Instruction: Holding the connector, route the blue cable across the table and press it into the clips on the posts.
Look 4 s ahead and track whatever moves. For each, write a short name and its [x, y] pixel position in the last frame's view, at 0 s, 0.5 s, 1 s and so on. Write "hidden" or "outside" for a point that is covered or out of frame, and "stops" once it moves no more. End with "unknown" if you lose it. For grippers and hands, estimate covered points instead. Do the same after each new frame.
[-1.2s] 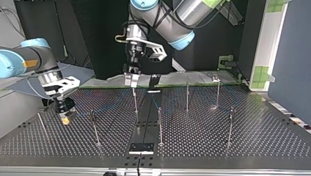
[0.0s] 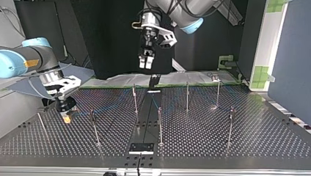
robot's left gripper: [145, 67] [152, 59] [159, 50] [166, 41] [171, 35] stops

